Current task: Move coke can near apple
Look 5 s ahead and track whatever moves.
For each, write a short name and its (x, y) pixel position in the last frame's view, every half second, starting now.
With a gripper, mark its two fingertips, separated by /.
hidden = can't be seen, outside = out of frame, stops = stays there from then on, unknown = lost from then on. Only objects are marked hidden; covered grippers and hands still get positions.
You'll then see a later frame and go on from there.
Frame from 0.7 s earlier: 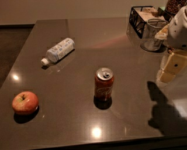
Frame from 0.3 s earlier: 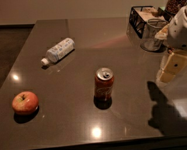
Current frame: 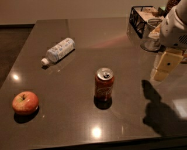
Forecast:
red coke can: (104, 84) (104, 84) (104, 84) (104, 84) (104, 84) (102, 84) (98, 83) (90, 79) (78, 78) (66, 82) (56, 87)
robot gripper: (154, 83)/(149, 35) (144, 89)/(139, 43) (132, 98)/(127, 52) (122, 103)/(117, 58) (114, 103)/(110, 62) (107, 99)/(104, 64) (98, 91)/(97, 66) (88, 83)/(88, 65) (75, 82)/(76, 63) (63, 86)/(65, 67) (52, 92)/(55, 71)

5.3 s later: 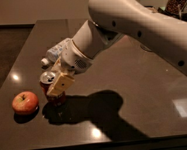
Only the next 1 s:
red coke can: (53, 89) (51, 93) (50, 95)
robot gripper: (49, 94)/(51, 74) (48, 101)/(48, 75) (50, 110)/(46, 74)

